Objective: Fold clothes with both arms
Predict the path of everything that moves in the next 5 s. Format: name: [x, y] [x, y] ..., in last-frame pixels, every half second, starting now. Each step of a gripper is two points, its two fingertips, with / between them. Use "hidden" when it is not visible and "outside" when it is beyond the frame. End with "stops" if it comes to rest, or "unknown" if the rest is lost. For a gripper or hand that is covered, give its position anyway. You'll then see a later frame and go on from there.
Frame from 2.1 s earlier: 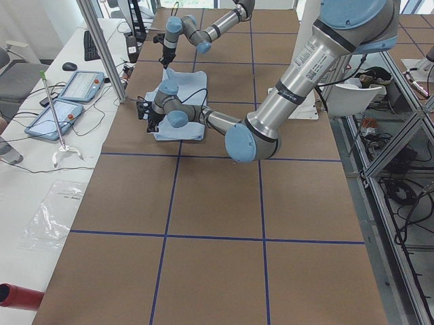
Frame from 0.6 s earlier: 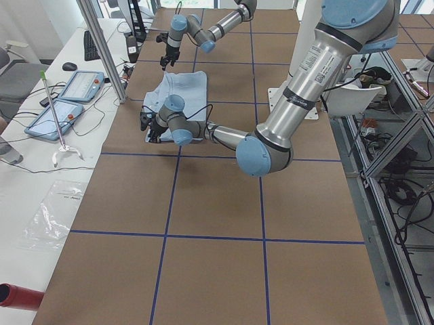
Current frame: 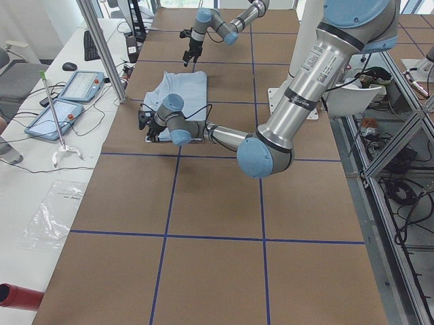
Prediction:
light blue shirt: [178, 107] [178, 107] [178, 107] [178, 107] [189, 103] [201, 99] [212, 96] [221, 94] [229, 93] stops
robot's left gripper: [149, 140]/[149, 135] [149, 137]/[148, 133] [149, 137]/[148, 133] [149, 138]/[148, 134] [148, 138]/[148, 134] [150, 133]/[150, 129] [169, 115]/[169, 112] [193, 110]/[192, 102] [203, 116]/[200, 107] [212, 121]/[208, 113] [217, 122]/[213, 114]
robot's right gripper: [186, 67]/[194, 63] [195, 73]/[203, 69] [195, 75]/[203, 70] [197, 75]/[203, 72] [203, 73]/[203, 73] [224, 69]/[225, 69] [257, 73]/[257, 73] [277, 74]/[277, 73] [259, 71]/[264, 65] [224, 67]/[232, 61] [217, 66]/[224, 60]

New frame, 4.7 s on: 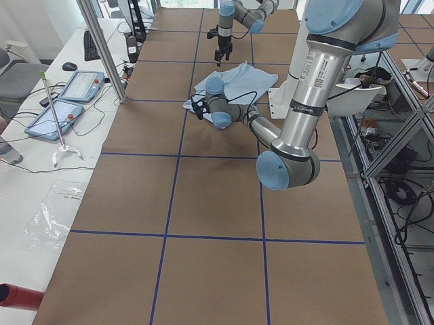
light blue shirt: [232, 92] [232, 92] [232, 92] [232, 92] [229, 94] [218, 101] [203, 108] stops
robot's left gripper: [214, 121]/[210, 113] [220, 124]/[215, 116] [226, 127]/[221, 120] [225, 127]/[221, 121] [215, 127]/[215, 127] [179, 126]/[179, 126] [152, 120]/[152, 120] [158, 122]/[156, 114] [167, 127]/[165, 118] [168, 129]/[166, 121] [169, 132]/[168, 123]
robot's right gripper: [220, 66]/[227, 61] [215, 65]/[223, 60] [212, 67]/[219, 62] [211, 68]/[218, 62] [210, 69]/[217, 63] [209, 69]/[217, 64] [209, 69]/[216, 64] [211, 78]/[217, 72] [222, 89]/[224, 81] [228, 94]/[223, 84] [231, 97]/[223, 87]

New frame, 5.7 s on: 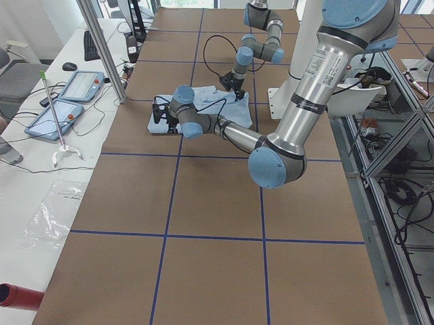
light blue shirt: [201, 111] [201, 111] [201, 111] [201, 111] [201, 111] [202, 110] [203, 108] [204, 105] [205, 101] stops
robot's right gripper: [236, 100]/[227, 90] [236, 101]/[228, 91] [232, 91]/[223, 81] [232, 78]/[223, 68] [227, 80]/[219, 70] [216, 93]/[209, 83] [210, 96]/[204, 85] [209, 87]/[202, 76] [208, 75]/[201, 65] [207, 74]/[202, 64] [217, 81]/[220, 72]

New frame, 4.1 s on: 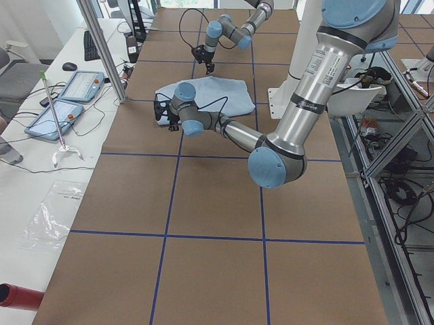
robot's left gripper: [170, 129]/[169, 120] [170, 128]/[169, 119] [171, 128]/[170, 119] [171, 127]/[170, 118] [171, 126]/[170, 117] [171, 124]/[170, 115] [171, 124]/[170, 114] [171, 123]/[170, 114] [171, 123]/[170, 114] [172, 121]/[171, 112] [185, 115]/[183, 106]
robot's right gripper: [207, 74]/[200, 64] [209, 75]/[206, 65] [221, 83]/[226, 75] [228, 85]/[237, 82] [233, 84]/[243, 81] [233, 84]/[243, 81] [235, 85]/[245, 82] [236, 85]/[245, 83] [239, 86]/[242, 85] [241, 85]/[241, 85] [246, 89]/[246, 88]

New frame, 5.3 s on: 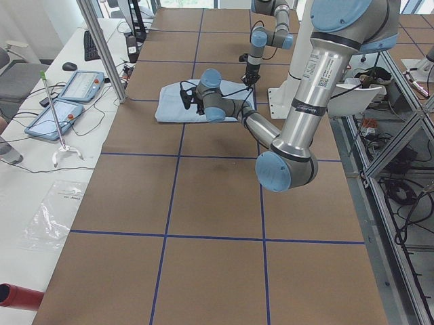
light blue shirt: [205, 102] [205, 102] [205, 102] [205, 102] [205, 102] [205, 102] [206, 101] [205, 101] [203, 101] [198, 102] [193, 102]
robot's left gripper: [198, 112]/[195, 103] [229, 112]/[224, 105] [246, 117]/[241, 111] [253, 121]/[248, 114] [256, 121]/[252, 116] [255, 118]/[255, 118] [256, 113]/[256, 113] [259, 99]/[259, 99] [237, 93]/[237, 93] [206, 97]/[206, 97] [181, 106]/[181, 106]
robot's right gripper: [248, 90]/[248, 90] [249, 91]/[249, 91] [249, 91]/[249, 91] [249, 91]/[249, 90] [249, 91]/[249, 91] [249, 91]/[249, 91] [249, 90]/[249, 90] [250, 78]/[250, 78] [233, 73]/[233, 73] [202, 80]/[202, 80] [181, 84]/[181, 84]

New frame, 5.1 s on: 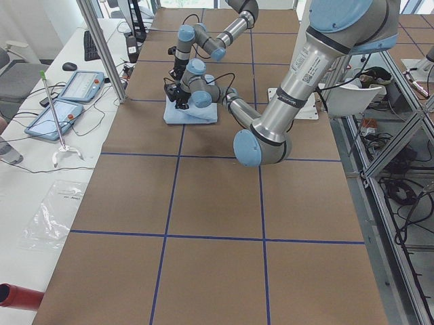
robot's left gripper: [177, 108]/[177, 108] [171, 114]/[171, 113] [167, 117]/[167, 116] [164, 119]/[161, 113] [155, 124]/[154, 118] [152, 140]/[154, 132] [147, 158]/[152, 149] [145, 184]/[158, 167] [169, 194]/[182, 176] [174, 199]/[186, 180] [170, 197]/[182, 178]
robot's right gripper: [178, 85]/[179, 85] [172, 87]/[172, 87] [170, 88]/[170, 88] [161, 83]/[171, 81] [162, 69]/[172, 65] [171, 45]/[176, 39] [179, 23]/[181, 17] [195, 16]/[195, 10] [206, 11]/[206, 6] stops

